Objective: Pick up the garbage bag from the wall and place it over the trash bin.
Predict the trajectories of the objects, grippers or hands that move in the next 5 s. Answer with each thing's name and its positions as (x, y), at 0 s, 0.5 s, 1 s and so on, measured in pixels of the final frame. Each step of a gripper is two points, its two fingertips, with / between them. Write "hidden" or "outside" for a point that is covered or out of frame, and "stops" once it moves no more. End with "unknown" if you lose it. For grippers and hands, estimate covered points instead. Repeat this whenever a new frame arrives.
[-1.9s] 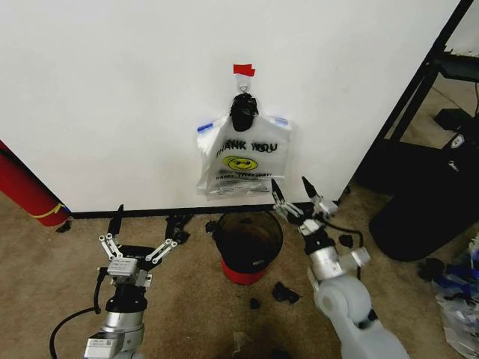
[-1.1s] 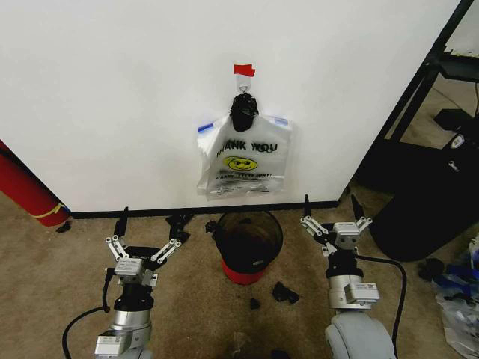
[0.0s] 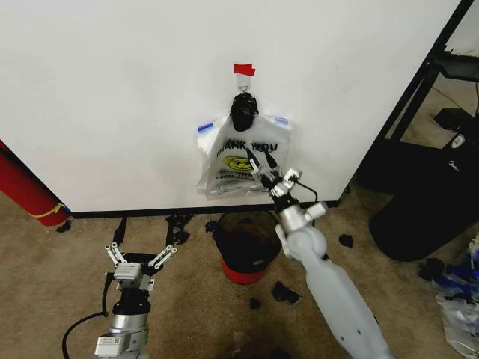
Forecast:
robot's right gripper: (262, 149)/(248, 148) (248, 134)/(235, 132) (248, 130)/(234, 129) (246, 131)/(231, 131) (246, 135)/(230, 135) (241, 132)/(229, 130) (243, 124)/(234, 123) (242, 122)/(239, 122) (243, 124)/(243, 124) (246, 142)/(246, 142) (248, 158)/(248, 158)

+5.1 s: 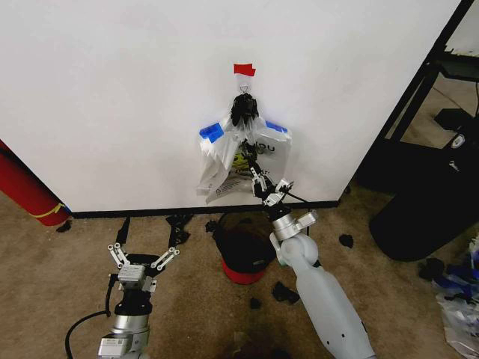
translucent plastic bag with blue handles: (245, 159) (246, 160) (248, 166) (251, 176) (251, 179) (252, 183) (254, 186) (255, 191) (258, 192) (258, 191) (257, 174)
robot's right gripper: (249, 160)/(249, 160) (251, 176)/(251, 176) (253, 190)/(253, 190) (252, 202)/(252, 202) (253, 211)/(253, 211) (254, 223)/(254, 223) (258, 233)/(258, 233) (262, 239)/(262, 239) (265, 246)/(265, 246) (267, 241)/(267, 241) (270, 204)/(270, 204)

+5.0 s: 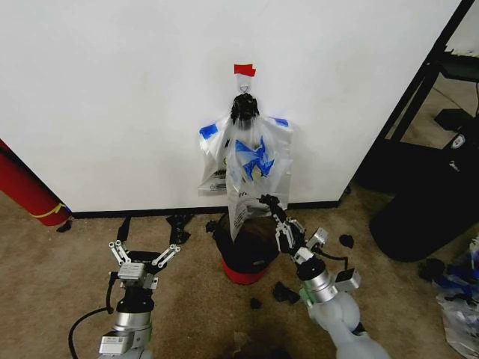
translucent plastic bag with blue handles: (257, 174) (262, 176) (261, 177) (253, 176) (256, 177) (254, 178) (250, 178) (247, 178) (244, 178) (242, 178) (247, 179)
robot's left gripper: (130, 215)/(173, 219) (133, 194)/(175, 199) (163, 157)/(196, 175) (211, 139)/(240, 155) (231, 161)/(258, 181) (224, 152)/(248, 173) (223, 158)/(234, 169) (224, 166)/(224, 166) (212, 167)/(212, 167) (216, 172)/(216, 172) (218, 174)/(219, 174)
robot's right gripper: (270, 204)/(270, 204) (285, 198)/(285, 198) (269, 210)/(269, 210) (263, 214)/(263, 214) (261, 216)/(261, 216) (258, 220)/(258, 220) (259, 219)/(259, 219) (260, 218)/(260, 218) (264, 221)/(264, 221) (265, 230)/(265, 230) (271, 233)/(271, 233)

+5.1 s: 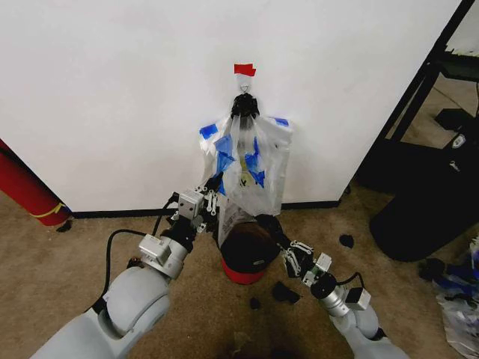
translucent plastic bag with blue handles: (249, 179) (250, 179) (248, 175) (245, 172) (244, 169) (243, 167) (245, 168) (249, 172) (251, 185) (249, 203) (248, 207)
robot's left gripper: (219, 173)/(219, 173) (218, 167)/(218, 167) (230, 164)/(231, 164) (235, 163)/(235, 163) (232, 161)/(232, 161) (230, 162)/(231, 162) (229, 163)/(229, 163) (224, 170)/(224, 170) (211, 186)/(211, 186) (202, 195)/(202, 195) (200, 192)/(200, 192)
robot's right gripper: (272, 233)/(272, 233) (285, 235)/(279, 246) (303, 164)/(276, 183) (277, 148)/(256, 172) (255, 163)/(244, 189) (255, 169)/(250, 183) (267, 178)/(267, 178) (278, 174)/(278, 174) (286, 196)/(285, 196) (295, 217)/(295, 217) (300, 213)/(300, 213)

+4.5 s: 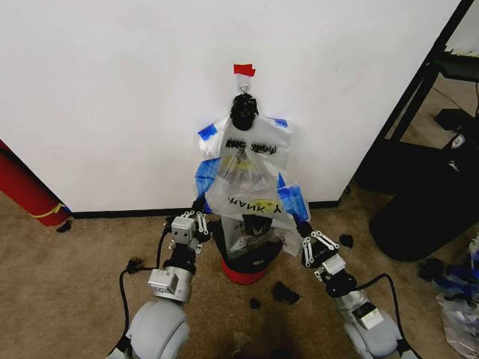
translucent plastic bag with blue handles: (249, 203) (248, 207) (247, 210) (248, 221) (250, 228) (248, 234) (247, 241) stops
robot's left gripper: (202, 195)/(202, 195) (200, 192)/(200, 192) (201, 197)/(201, 197) (211, 220)/(212, 220) (210, 229)/(210, 229) (208, 239)/(208, 239) (204, 251)/(204, 251) (200, 253)/(200, 253) (202, 254)/(202, 254) (206, 253)/(206, 253) (195, 243)/(209, 252)
robot's right gripper: (295, 217)/(295, 217) (300, 213)/(300, 213) (292, 219)/(292, 219) (284, 238)/(283, 238) (292, 248)/(292, 248) (292, 257)/(292, 257) (291, 266)/(291, 266) (289, 259)/(289, 260) (290, 254)/(290, 254) (289, 252)/(289, 252) (295, 257)/(292, 259)

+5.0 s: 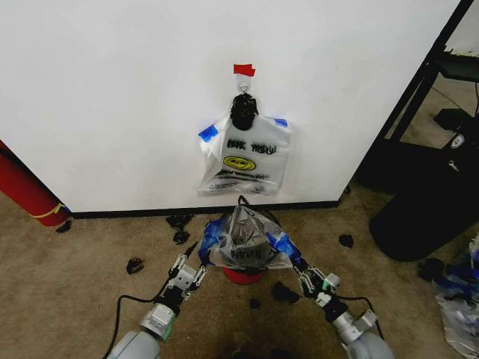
robot's left gripper: (195, 243)/(209, 252) (185, 239)/(211, 258) (185, 247)/(210, 260) (190, 251)/(214, 267) (193, 235)/(218, 256) (192, 235)/(216, 251) (184, 205)/(211, 226) (207, 189)/(226, 210) (248, 188)/(266, 205) (249, 187)/(263, 207) (255, 203)/(263, 223)
robot's right gripper: (295, 257)/(292, 259) (310, 260)/(298, 274) (304, 255)/(288, 276) (304, 256)/(287, 277) (301, 257)/(284, 279) (298, 250)/(280, 270) (306, 229)/(285, 248) (374, 185)/(336, 186) (380, 185)/(340, 186) (386, 187)/(345, 188) (397, 193)/(353, 193)

